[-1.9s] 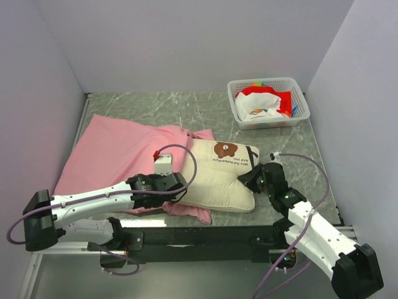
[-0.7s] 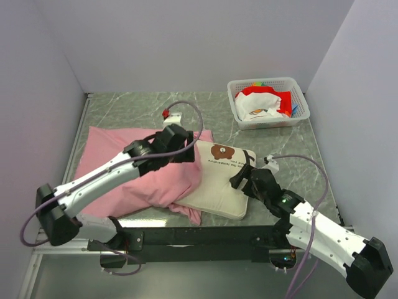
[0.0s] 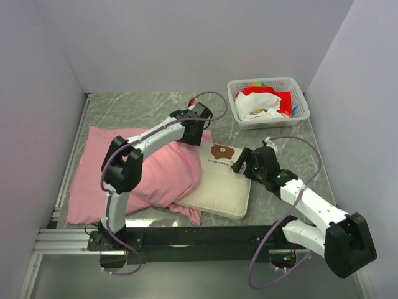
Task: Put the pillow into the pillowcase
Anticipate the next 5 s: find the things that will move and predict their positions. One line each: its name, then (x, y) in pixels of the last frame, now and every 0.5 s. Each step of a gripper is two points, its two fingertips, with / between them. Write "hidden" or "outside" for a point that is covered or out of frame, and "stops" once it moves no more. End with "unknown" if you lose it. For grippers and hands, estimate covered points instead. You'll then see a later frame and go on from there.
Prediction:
cream pillow with bear print: (194, 174) (190, 176) (185, 174) (184, 173) (183, 172) (183, 172) (183, 172) (181, 172) (173, 179) (171, 183) (173, 184)
pink pillowcase: (134, 171) (132, 171) (143, 163) (143, 161) (141, 161) (141, 161) (141, 161) (139, 164) (129, 181) (126, 186) (128, 185)
robot's left gripper: (180, 141)/(193, 143) (198, 141)/(198, 141) (212, 140)/(213, 141) (162, 139)/(184, 138) (150, 180)/(171, 176) (158, 201)/(171, 199) (161, 212)/(175, 208) (186, 211)/(186, 211) (202, 222)/(210, 227) (189, 197)/(206, 200) (165, 182)/(185, 182)
robot's right gripper: (233, 166)/(250, 174) (231, 170)/(231, 170) (227, 174)/(227, 174) (224, 169)/(229, 171) (223, 167)/(241, 171) (215, 199)/(232, 201) (210, 199)/(226, 202) (216, 195)/(216, 195) (215, 193)/(215, 193) (213, 192)/(224, 194) (218, 184)/(235, 188)

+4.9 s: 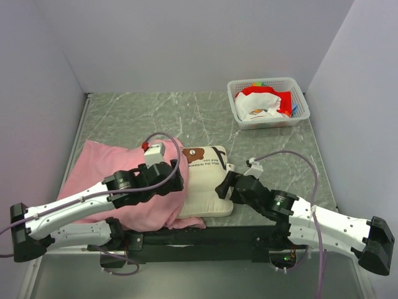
cream pillow with bear print: (172, 184) (176, 184) (182, 181) (181, 180) (180, 178) (180, 176) (175, 172) (169, 168) (168, 165) (166, 165) (162, 166)
pink pillowcase: (126, 186) (135, 185) (147, 182) (147, 179) (146, 176) (145, 173) (142, 171) (138, 170) (137, 171) (135, 171) (133, 171)
robot's left gripper: (162, 182)/(182, 180) (178, 180)/(180, 180) (223, 165)/(223, 165) (189, 163)/(210, 170) (197, 173)/(219, 185) (206, 185)/(228, 199) (217, 190)/(221, 193) (202, 173)/(202, 173) (193, 162)/(193, 162) (188, 163)/(189, 163) (184, 167)/(184, 167)
robot's right gripper: (216, 188)/(233, 192) (211, 184)/(225, 185) (218, 176)/(218, 176) (220, 177)/(220, 177) (219, 177)/(219, 177) (215, 178)/(215, 178) (215, 177)/(215, 177) (233, 161)/(246, 168) (204, 184)/(217, 188) (184, 180)/(196, 184) (192, 174)/(192, 174)

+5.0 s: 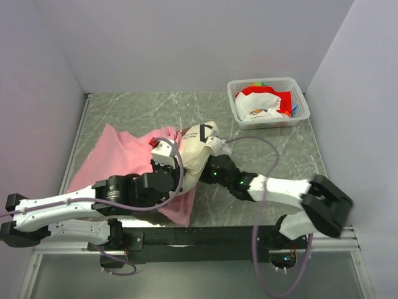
cream pillow with bear print: (162, 166) (162, 164) (162, 165) (163, 169) (153, 167) (139, 165) (133, 166) (132, 168) (129, 170) (138, 164) (144, 163)
pink pillowcase: (132, 171) (139, 169) (140, 169) (139, 169) (142, 169) (143, 169) (144, 171) (143, 173) (143, 172) (153, 168) (158, 168)
robot's left gripper: (185, 168)/(185, 168) (186, 169)/(186, 169) (183, 171)/(199, 174) (198, 166)/(217, 174) (197, 169)/(197, 169) (178, 165)/(178, 165) (176, 170)/(176, 170) (176, 171)/(176, 171) (172, 177)/(172, 177) (182, 165)/(182, 165) (185, 159)/(201, 158)
robot's right gripper: (193, 172)/(193, 172) (231, 168)/(231, 168) (228, 187)/(228, 187) (227, 187)/(227, 187) (230, 185)/(230, 185) (237, 177)/(237, 177) (222, 175)/(238, 180) (203, 164)/(214, 164) (231, 144)/(231, 144) (238, 155)/(244, 157) (203, 171)/(212, 171)

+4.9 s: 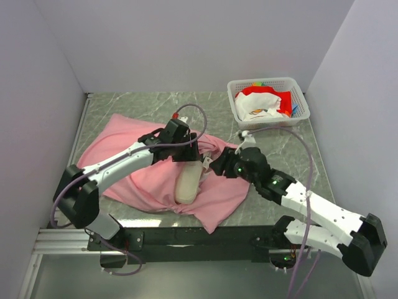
pink pillowcase: (159, 168) (158, 168) (158, 169) (158, 171) (159, 172) (159, 173) (159, 172) (160, 170) (160, 170) (160, 167) (159, 152)
robot's left gripper: (188, 159)/(200, 158) (168, 181)/(185, 182) (181, 192)/(181, 192) (204, 194)/(212, 201) (181, 165)/(195, 166) (187, 186)/(205, 192) (189, 206)/(205, 214) (199, 210)/(201, 211) (173, 166)/(179, 164) (153, 159)/(154, 157) (152, 140)/(154, 137)
robot's right gripper: (210, 164)/(220, 165) (186, 183)/(199, 183) (187, 180)/(187, 180) (182, 180)/(190, 181) (205, 171)/(215, 174) (212, 148)/(220, 150) (213, 147)/(213, 147) (215, 120)/(222, 122) (225, 181)/(236, 183) (222, 198)/(234, 203) (222, 202)/(235, 206)

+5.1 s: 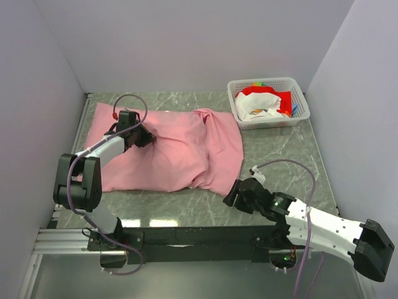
pink pillowcase: (159, 150) (159, 150) (160, 150) (160, 150) (160, 150) (160, 152) (160, 156) (160, 158) (161, 159) (162, 161) (164, 162)
robot's left gripper: (152, 140)/(154, 137) (150, 140)/(152, 138) (139, 142)/(143, 138) (172, 159)/(181, 157) (194, 179)/(195, 179) (190, 189)/(190, 189) (188, 199)/(188, 199) (187, 201)/(187, 201) (186, 203)/(186, 203) (182, 211)/(183, 211) (211, 181)/(213, 181)
robot's right gripper: (224, 200)/(236, 205) (229, 192)/(229, 192) (243, 193)/(245, 195) (224, 165)/(230, 168) (203, 136)/(210, 138) (205, 134)/(212, 136) (216, 138)/(216, 138) (210, 134)/(215, 135) (223, 144)/(223, 144) (226, 136)/(226, 136) (225, 139)/(225, 139)

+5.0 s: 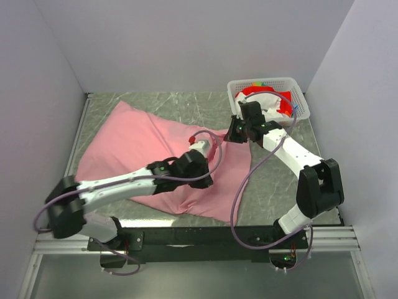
robot's left gripper: (212, 182)/(212, 182) (202, 179)/(203, 179) (203, 165)/(205, 165) (204, 162)/(214, 163) (219, 162)/(231, 166) (206, 152)/(222, 157) (219, 163)/(231, 169) (221, 189)/(229, 197) (225, 175)/(235, 179) (214, 175)/(215, 175) (217, 165)/(226, 170)
robot's right gripper: (225, 139)/(225, 139) (228, 139)/(228, 139) (230, 139)/(230, 139) (230, 139)/(230, 139) (230, 139)/(230, 139) (231, 140)/(231, 140) (230, 136)/(230, 136) (230, 135)/(230, 135) (234, 135)/(234, 135) (237, 133)/(237, 133) (237, 133)/(237, 133)

